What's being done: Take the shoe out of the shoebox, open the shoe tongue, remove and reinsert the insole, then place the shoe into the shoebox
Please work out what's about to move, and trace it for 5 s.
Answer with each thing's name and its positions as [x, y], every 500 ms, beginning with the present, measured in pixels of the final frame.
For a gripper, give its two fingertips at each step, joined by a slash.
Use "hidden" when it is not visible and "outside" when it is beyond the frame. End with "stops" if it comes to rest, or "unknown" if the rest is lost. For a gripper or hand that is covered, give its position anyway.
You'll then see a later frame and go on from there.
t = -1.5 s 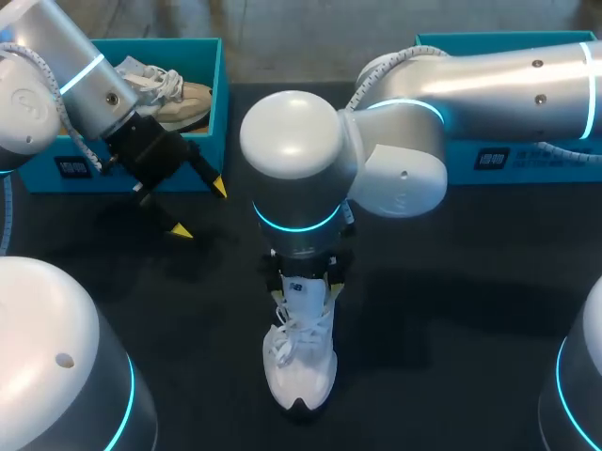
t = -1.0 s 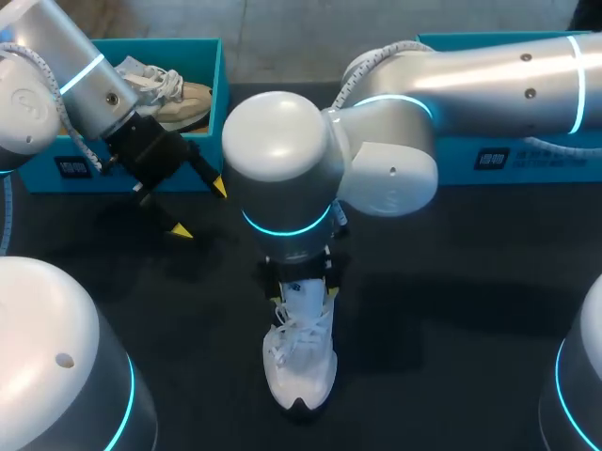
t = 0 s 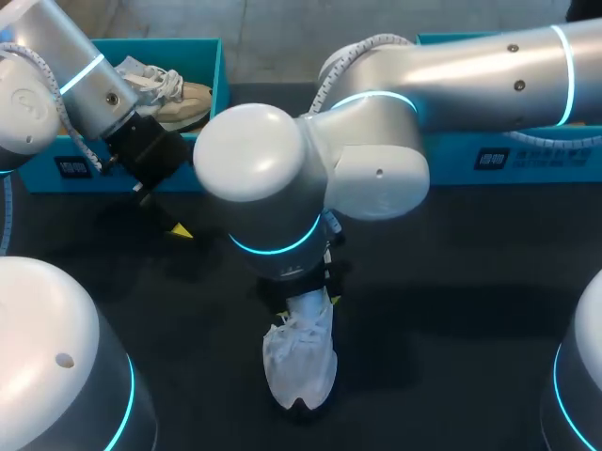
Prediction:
robot's right gripper: [290, 311]/[328, 300] [297, 309]/[323, 300] [288, 311]/[308, 303] [285, 307]/[302, 300] [286, 315]/[304, 306] [289, 301]/[304, 295] [300, 287]/[310, 283] [304, 279]/[314, 277] [306, 277]/[316, 275] [304, 295]/[315, 292] [305, 291]/[317, 289]

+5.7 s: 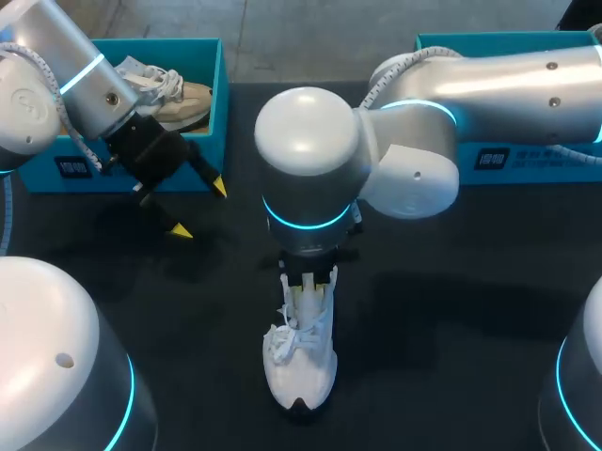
robot's right gripper: [301, 287]/[313, 286] [297, 289]/[310, 287] [298, 300]/[311, 297] [298, 304]/[311, 302] [298, 297]/[311, 295] [291, 280]/[308, 276] [279, 269]/[322, 259] [278, 269]/[330, 248] [289, 261]/[326, 222] [301, 260]/[330, 220] [299, 258]/[306, 208]

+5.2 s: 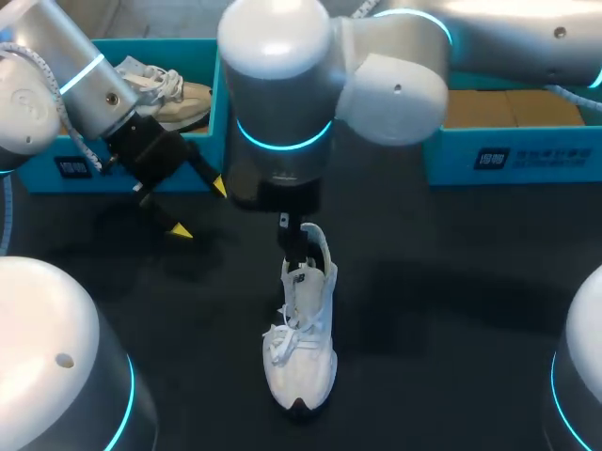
white sneaker: [303, 325] [303, 325] [303, 325] [303, 325] [303, 325] [303, 324] [303, 322] [305, 318] [317, 297] [343, 254] [371, 215]
robot's right gripper: [300, 258]/[306, 209] [301, 255]/[304, 206] [313, 242]/[314, 198] [315, 249]/[317, 207] [315, 251]/[318, 212] [314, 251]/[316, 226] [314, 253]/[317, 235] [313, 248]/[315, 241] [326, 229]/[328, 221] [351, 183]/[353, 175] [368, 151]/[369, 143]

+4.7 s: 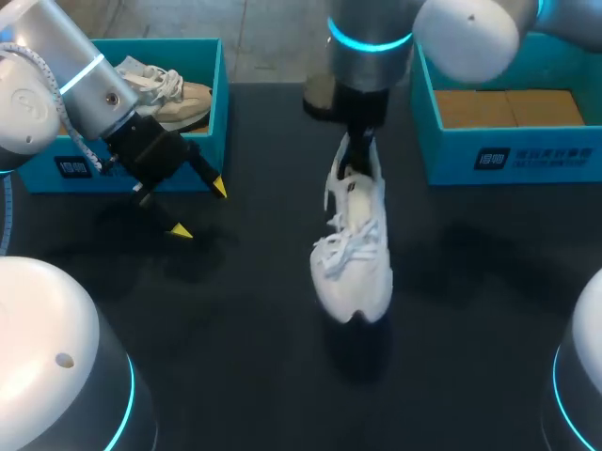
white sneaker: [355, 234] [382, 202] [409, 170] [435, 138] [450, 118] [464, 109] [501, 85] [538, 61] [541, 55] [545, 49] [543, 42]
robot's right gripper: [358, 159]/[359, 152] [368, 151]/[369, 144] [398, 106]/[400, 98] [433, 69]/[433, 62] [446, 51]/[447, 44] [447, 51]/[447, 44] [499, 18]/[498, 11] outside outside outside outside

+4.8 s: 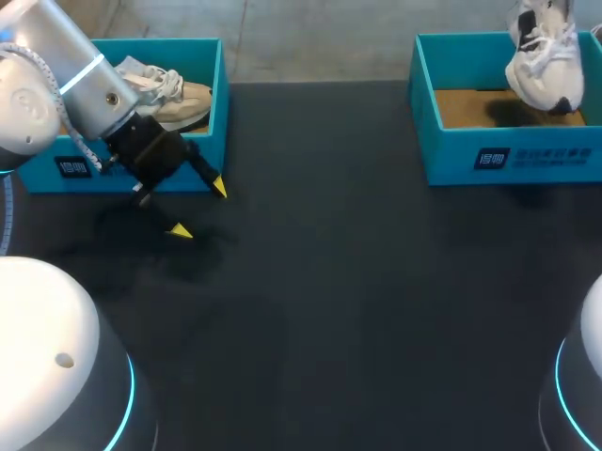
white sneaker: [546, 45] [541, 40] [537, 37] [533, 33] [529, 29] [527, 49] [524, 60] [521, 64] [520, 75] [520, 84] [520, 91]
robot's right gripper: outside outside [598, 10]/outside [597, 12]/outside outside outside outside [597, 58]/outside [593, 71]/[600, 70] [589, 83]/[597, 83] [593, 86]/[600, 85]

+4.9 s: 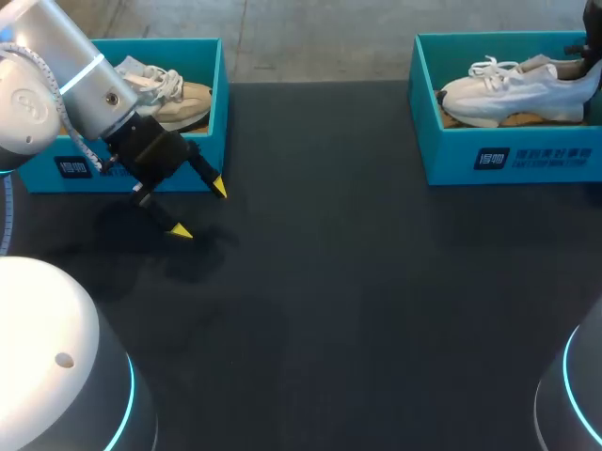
white sneaker: [519, 91] [523, 90] [524, 101] [524, 112] [523, 122] [522, 130] [523, 133] stops
robot's right gripper: [591, 88]/[599, 87] [599, 85]/outside [596, 97]/outside [596, 111]/outside [592, 123]/[600, 122] [588, 133]/[596, 133] [586, 140]/[594, 140] [587, 142]/[594, 142] [587, 140]/[595, 140] [572, 132]/outside [570, 113]/outside

